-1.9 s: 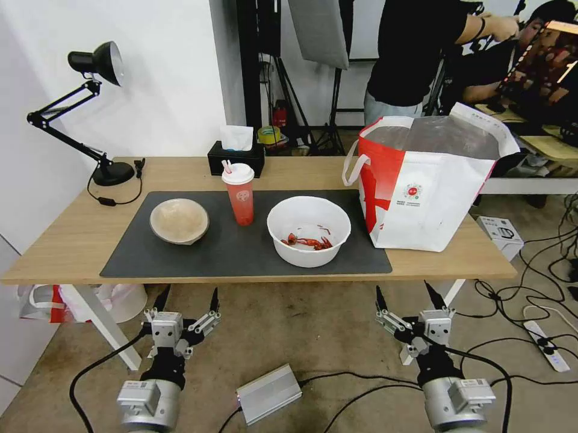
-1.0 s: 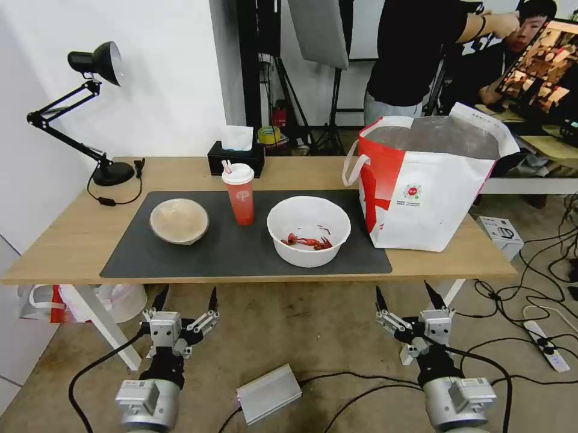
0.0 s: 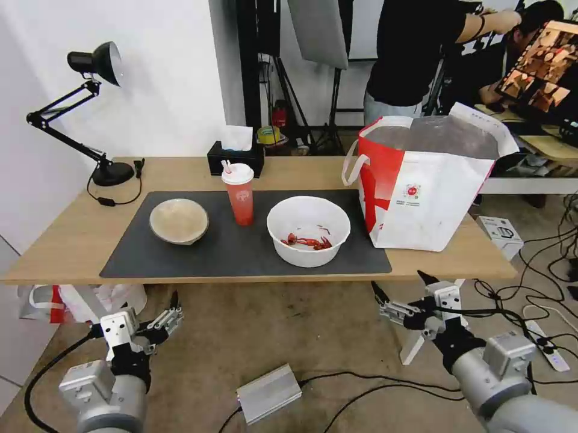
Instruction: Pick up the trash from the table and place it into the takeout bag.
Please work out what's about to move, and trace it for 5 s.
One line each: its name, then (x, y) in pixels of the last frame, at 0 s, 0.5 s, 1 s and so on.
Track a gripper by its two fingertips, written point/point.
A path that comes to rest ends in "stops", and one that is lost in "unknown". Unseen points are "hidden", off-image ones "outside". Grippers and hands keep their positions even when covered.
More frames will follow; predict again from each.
robot's left gripper: (125, 307)/(176, 293) (124, 296)/(176, 283) (126, 293)/(178, 280) (124, 294)/(177, 281) (122, 293)/(175, 280) (120, 294)/(173, 280) (120, 294)/(173, 281) (120, 293)/(174, 280) (127, 292)/(180, 280) (133, 290)/(186, 279) (136, 293)/(188, 281)
robot's right gripper: (420, 272)/(374, 282) (416, 263)/(369, 275) (403, 228)/(356, 252) (394, 213)/(348, 243) (380, 200)/(339, 235) (357, 205)/(324, 242) (341, 206)/(313, 246) (335, 206)/(312, 247) (341, 217)/(320, 257) (350, 222)/(331, 262) (349, 223)/(332, 260)

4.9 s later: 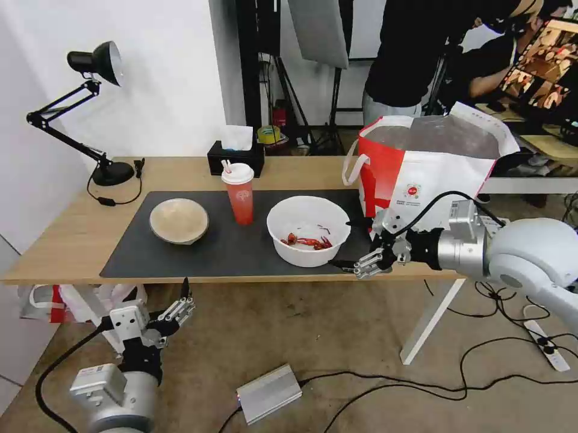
robot's right gripper: (349, 224)/(331, 262) (350, 219)/(335, 256) (339, 214)/(325, 249) (327, 211)/(314, 245) (323, 220)/(312, 255) (318, 225)/(309, 261) (311, 229)/(303, 263) (310, 228)/(301, 261) (311, 229)/(303, 260) (309, 228)/(301, 258) (307, 235)/(299, 265)

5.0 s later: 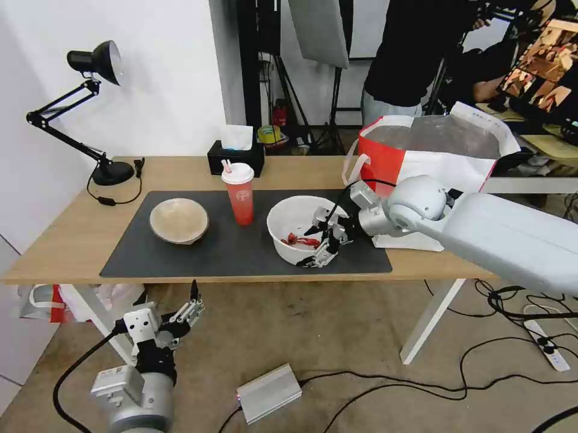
white plastic bowl with food scraps: (309, 231) (309, 231) (319, 224) (309, 224) (311, 225) (320, 223) (321, 202) (316, 185) (312, 166) (316, 144) (329, 124)
robot's right gripper: (307, 235)/(299, 265) (309, 241)/(301, 270) (305, 247)/(299, 266) (301, 258)/(301, 259) (300, 257)/(300, 257) (296, 243)/(296, 243) (296, 224)/(296, 225) (292, 209)/(292, 209) (284, 188)/(284, 188) (290, 167)/(290, 167) (302, 141)/(302, 141)

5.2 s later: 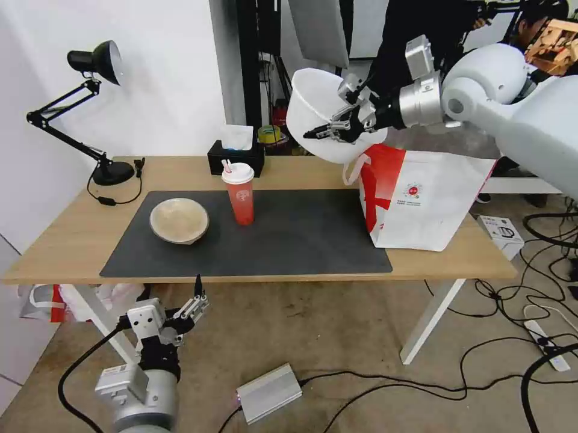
white plastic bowl with food scraps: (335, 116) (358, 106) (378, 101) (393, 104) (409, 107) (413, 115) (416, 123) (414, 130) (408, 137) hidden hidden
robot's left gripper: (148, 290)/(199, 278) (147, 290)/(199, 278) (151, 291)/(203, 279) (155, 294)/(205, 282) (158, 295)/(208, 284) (162, 296)/(211, 285) (163, 296)/(213, 286) stops
robot's right gripper: (307, 136)/(307, 136) (327, 119)/(327, 120) (349, 115)/(349, 115) (370, 118)/(369, 118) (382, 120)/(382, 120) (391, 130)/(391, 130) (392, 136)/(392, 136) (390, 138)/(390, 138) (388, 137)/(387, 138) (394, 127)/(385, 137) (406, 119)/(389, 137)

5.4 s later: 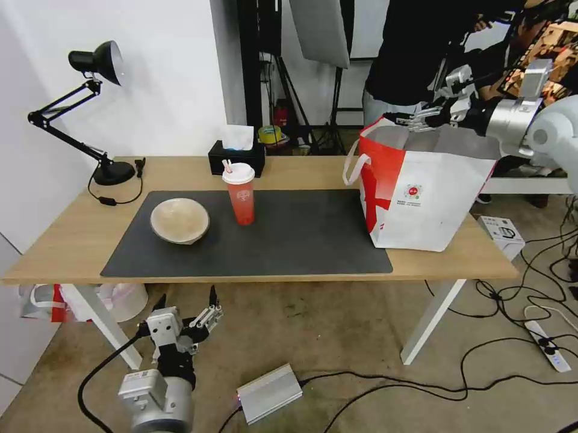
robot's left gripper: (164, 298)/(214, 288) (160, 300)/(211, 290) (157, 304)/(208, 292) (154, 305)/(205, 292) (145, 304)/(198, 290) stops
robot's right gripper: (408, 94)/(385, 115) (403, 94)/(369, 117) (404, 97)/(361, 111) (421, 130)/(372, 139) (425, 172)/(375, 180) (425, 208)/(376, 213) (419, 240)/(370, 246) (410, 265)/(363, 272) (409, 279)/(362, 284) stops

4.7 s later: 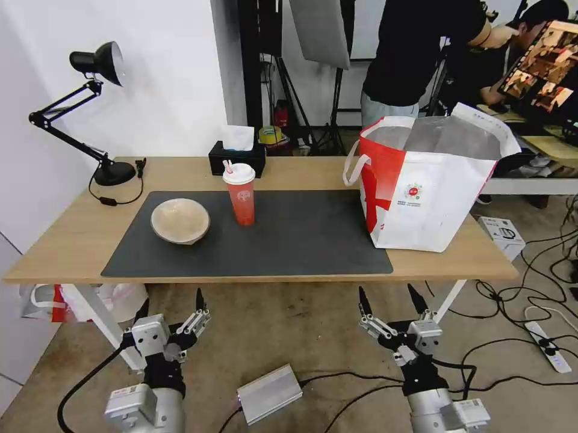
robot's right gripper: (409, 286)/(362, 289) (410, 283)/(363, 287) (393, 276)/(348, 286) (357, 241)/(317, 266) (323, 210)/(288, 236) (302, 196)/(267, 219) (289, 197)/(255, 217) (288, 201)/(254, 219) (282, 201)/(248, 217) (282, 195)/(248, 209) (278, 190)/(244, 202)

